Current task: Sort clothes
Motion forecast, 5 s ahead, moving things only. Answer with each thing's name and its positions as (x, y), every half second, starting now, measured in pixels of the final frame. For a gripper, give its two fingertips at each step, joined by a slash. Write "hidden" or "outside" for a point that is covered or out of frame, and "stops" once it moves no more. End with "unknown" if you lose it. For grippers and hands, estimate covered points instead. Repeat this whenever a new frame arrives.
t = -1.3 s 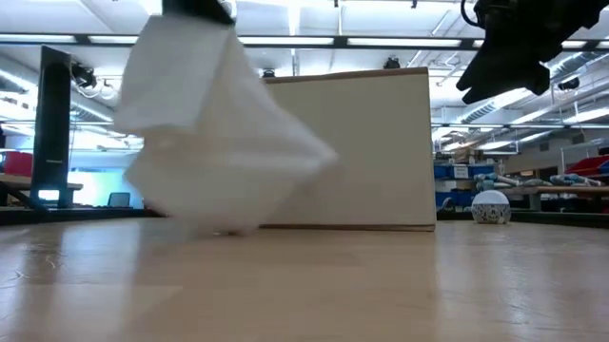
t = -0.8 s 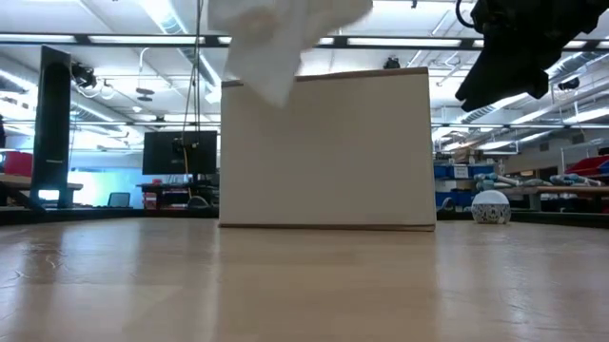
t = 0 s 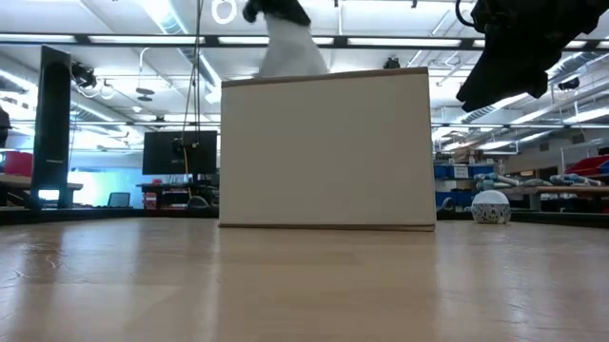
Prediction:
white cardboard box: (327, 151) (327, 151) (327, 151) (327, 151) (328, 151) (332, 151) (337, 151) stops
robot's left gripper: (307, 20)/(308, 20) (296, 16)/(302, 13) (214, 26)/(215, 20) (194, 91)/(193, 82) (177, 118)/(174, 107) (175, 121)/(171, 111) (174, 125)/(170, 116) (179, 117)/(176, 110) (186, 105)/(182, 99) (162, 95)/(157, 88) (153, 84)/(143, 77)
robot's right gripper: (459, 100)/(464, 110) (459, 100)/(464, 109) (451, 75)/(452, 90) outside/(387, 0) (289, 20)/(298, 28) (308, 145)/(318, 147) (323, 118)/(330, 122) (362, 30)/(367, 38) outside outside/(451, 15) (477, 20)/(470, 38)

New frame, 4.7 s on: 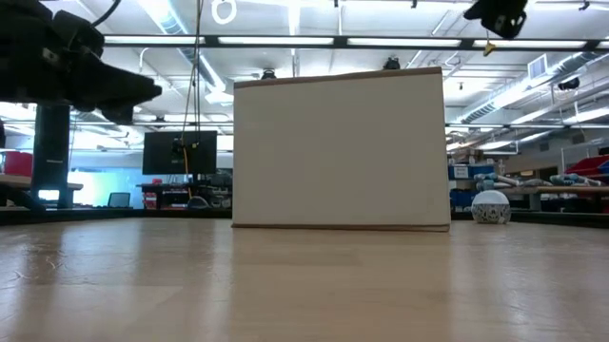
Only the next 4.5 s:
robot's left gripper: (160, 90)/(153, 83) (154, 85)/(144, 79) (155, 87)/(145, 81) (155, 83)/(145, 76) stops
robot's right gripper: outside/(466, 16) (469, 46)/(462, 62) (473, 117)/(467, 128) (480, 150)/(472, 157) (495, 179)/(485, 182) stops

